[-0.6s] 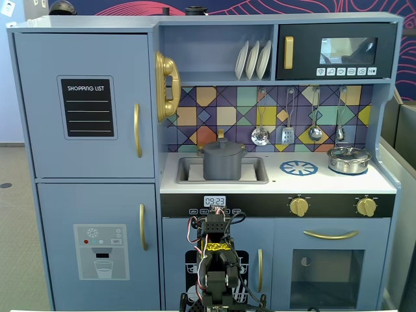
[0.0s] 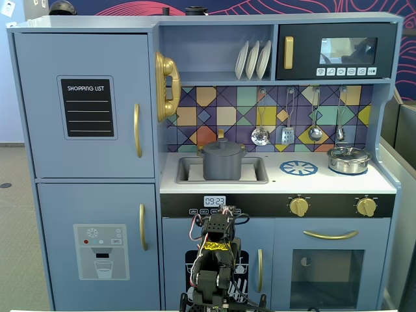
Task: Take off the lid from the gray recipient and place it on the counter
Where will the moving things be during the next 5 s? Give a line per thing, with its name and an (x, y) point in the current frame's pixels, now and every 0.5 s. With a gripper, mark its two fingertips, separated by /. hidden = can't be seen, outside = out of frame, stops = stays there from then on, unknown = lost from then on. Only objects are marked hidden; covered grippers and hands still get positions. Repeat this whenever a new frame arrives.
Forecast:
gray pot lid: (223, 148) (223, 148) (223, 148) (223, 148) (223, 148) (224, 145) (228, 135) (274, 150) (293, 166) (294, 173) (292, 176)
black robot gripper: (229, 226)/(224, 226) (230, 198)/(221, 198) (231, 171)/(219, 171) (231, 144)/(217, 144) (229, 143)/(218, 143) (227, 141)/(220, 141) (231, 130)/(224, 130) (277, 146)/(270, 144) (296, 162)/(289, 160) (298, 169)/(291, 166) (297, 172)/(290, 169)

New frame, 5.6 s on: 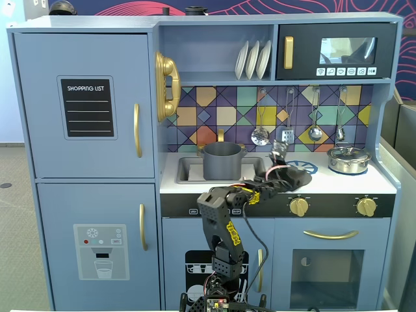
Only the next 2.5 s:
black robot gripper: (304, 172)/(289, 167) (267, 161)/(255, 156) (242, 191)/(233, 189) (221, 216)/(216, 216) (221, 220)/(216, 220) (221, 224)/(216, 224)

